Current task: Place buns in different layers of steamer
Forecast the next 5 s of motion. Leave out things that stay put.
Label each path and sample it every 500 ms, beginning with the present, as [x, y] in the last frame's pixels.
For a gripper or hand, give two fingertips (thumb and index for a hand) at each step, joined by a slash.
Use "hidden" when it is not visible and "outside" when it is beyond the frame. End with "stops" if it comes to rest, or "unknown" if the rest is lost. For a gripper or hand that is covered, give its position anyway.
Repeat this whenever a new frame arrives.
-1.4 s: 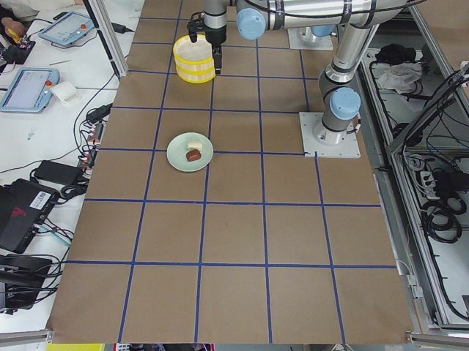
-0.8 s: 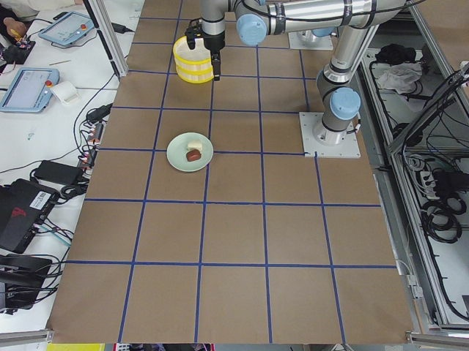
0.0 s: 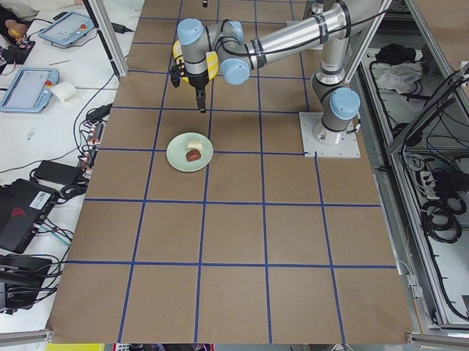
white bun: [195, 146] [195, 146] [195, 146] [195, 146] [195, 146] [195, 146] [195, 146] [196, 146] [193, 130] [190, 110] [187, 90]
yellow steamer layer: [195, 53] [195, 53] [195, 53] [195, 53] [195, 53] [195, 52] [195, 49] [195, 47] [198, 34] [201, 17] [205, 1]
robot's left gripper: [202, 116]/[202, 100] [194, 133]/[198, 118] [193, 147]/[199, 131] [190, 148]/[196, 135] [189, 149]/[194, 137] [189, 148]/[193, 136] [189, 148]/[194, 136] [190, 148]/[193, 140] [191, 144]/[191, 142] [187, 129]/[187, 128] [183, 85]/[183, 84]
robot's right gripper: [204, 11]/[206, 1] [195, 32]/[198, 23] [195, 43]/[198, 33] [196, 45]/[199, 36] [197, 46]/[199, 39] [198, 46]/[199, 41] [198, 43]/[199, 41] [199, 38]/[200, 37] [202, 17]/[203, 16] outside outside

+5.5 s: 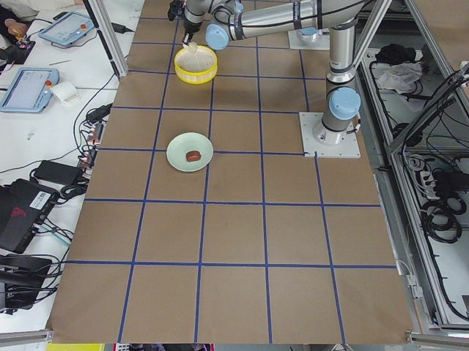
white bun: [190, 47] [189, 51] [189, 56] [188, 61] hidden hidden hidden hidden hidden hidden hidden
yellow steamer layer: hidden hidden hidden [205, 1] [204, 1] [200, 9] [195, 26] [191, 42] [191, 46] [192, 50] [192, 51]
robot's left gripper: [186, 47]/[187, 45] [188, 50]/[188, 49] [192, 56]/[192, 55] [191, 60]/[194, 53] [184, 64]/[189, 50] [183, 95]/[183, 79] [197, 134]/[195, 118] [202, 152]/[199, 136] [199, 158]/[196, 142] [199, 161]/[195, 145] [198, 161]/[196, 148]
robot's right gripper: outside outside outside outside outside outside [199, 12]/[200, 12] [198, 30]/[199, 30] [200, 39]/[200, 38] stops

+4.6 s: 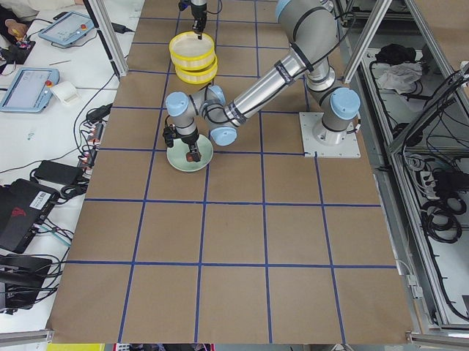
brown bun: [193, 156] [192, 151] [191, 146] [190, 136] [189, 122] [188, 108] [188, 108] [188, 108] [186, 92] [184, 61] [189, 54]
robot's left gripper: [198, 161]/[195, 146] [198, 160]/[196, 150] [196, 151]/[195, 147] [193, 135]/[193, 132] [191, 113]/[191, 111] [191, 111]/[191, 109] [191, 112]/[191, 110] [191, 112]/[191, 110] [190, 107]/[190, 105] [187, 70]/[187, 68] [196, 47]/[196, 45]
robot's right gripper: [201, 40]/[201, 39] [201, 41]/[202, 40] [201, 41]/[202, 40] [202, 41]/[202, 40] [202, 41]/[203, 40] [202, 41]/[203, 40] [199, 43]/[204, 37] [198, 35]/[202, 28] [206, 5]/outside outside outside

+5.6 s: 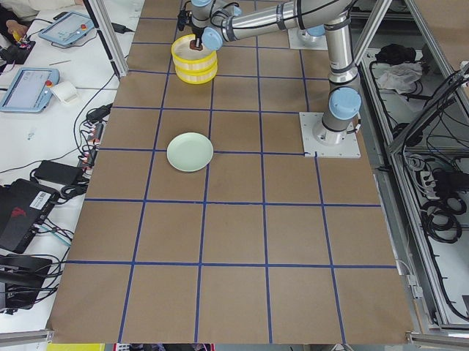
brown bun: [196, 45] [195, 53] [191, 47] [189, 46] stops
human hand: [17, 37]/[24, 35] [14, 39]/[20, 39] [14, 39]/[20, 39] [10, 27]/[17, 27] [7, 16]/[14, 15] [6, 15]/[13, 14] [7, 24]/[15, 24] [9, 34]/[16, 35] [10, 39]/[18, 40] stops
robot's left gripper: [198, 49]/[199, 46] [197, 53]/[199, 40] [196, 51]/[198, 36] [191, 62]/[194, 49] [197, 77]/[197, 62] [211, 74]/[209, 59] [216, 74]/[215, 60] [218, 74]/[216, 60] [219, 75]/[217, 61] stops

